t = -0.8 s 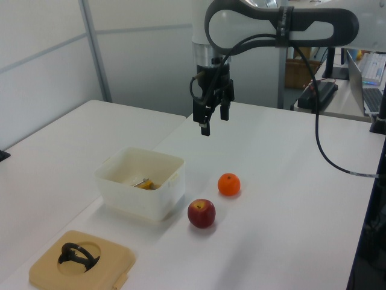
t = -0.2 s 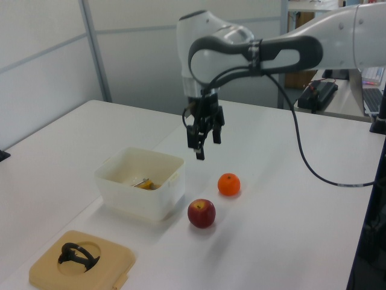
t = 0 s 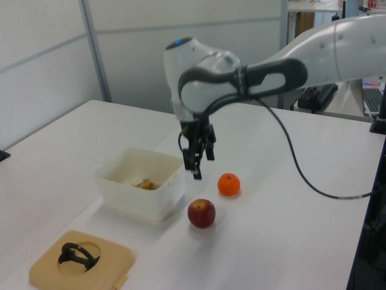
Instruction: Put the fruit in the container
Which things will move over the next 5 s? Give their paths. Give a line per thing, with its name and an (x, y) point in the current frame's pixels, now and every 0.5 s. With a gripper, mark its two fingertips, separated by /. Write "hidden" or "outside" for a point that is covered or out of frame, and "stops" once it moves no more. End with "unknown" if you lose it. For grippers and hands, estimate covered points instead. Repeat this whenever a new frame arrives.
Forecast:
red apple: (201, 213) (201, 213) (201, 215) (196, 204) (173, 166) (156, 155) (142, 170) (132, 175) stops
orange: (229, 184) (229, 184) (229, 184) (229, 184) (229, 184) (229, 184) (229, 184) (229, 184) (229, 184) (229, 184) (220, 165)
gripper: (210, 162)/(198, 179) (206, 190)/(196, 210) (204, 201)/(196, 222) (203, 202)/(196, 220) (187, 149)/(177, 166) (162, 145)/(147, 160) (171, 145)/(151, 161) (211, 151)/(201, 169) (234, 168)/(226, 185) (236, 174)/(228, 191) (231, 169)/(224, 184)

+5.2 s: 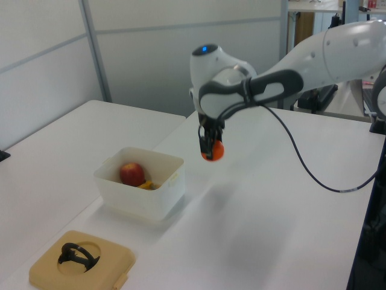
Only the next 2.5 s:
orange: (212, 150) (166, 133) (150, 161) (150, 181) stops
gripper: (219, 145)/(211, 159) (176, 128)/(162, 140) (159, 141)/(141, 154) (185, 139)/(166, 151) (222, 128)/(203, 143) (233, 120)/(214, 137)

